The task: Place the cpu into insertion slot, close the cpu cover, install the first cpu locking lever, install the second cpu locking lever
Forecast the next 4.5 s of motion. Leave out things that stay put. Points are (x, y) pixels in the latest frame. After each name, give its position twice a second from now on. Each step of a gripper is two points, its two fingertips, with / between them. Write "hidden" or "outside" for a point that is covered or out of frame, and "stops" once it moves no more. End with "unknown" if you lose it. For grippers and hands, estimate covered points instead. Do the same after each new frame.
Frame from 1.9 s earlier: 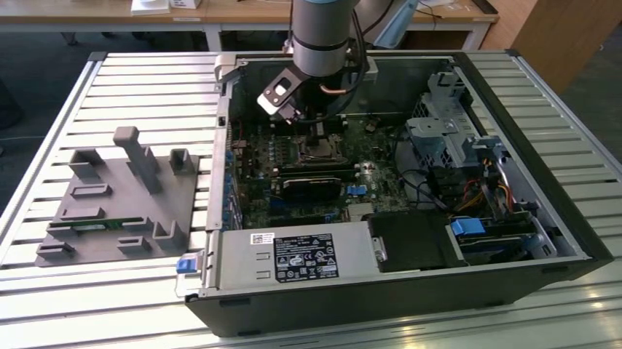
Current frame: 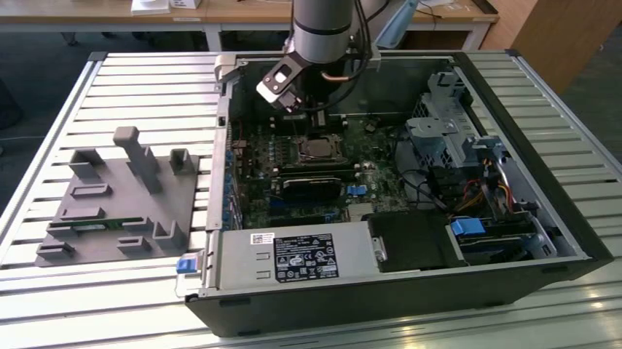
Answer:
gripper: (313, 136)/(313, 135) (314, 128)/(314, 128) (315, 119)/(315, 119) stops

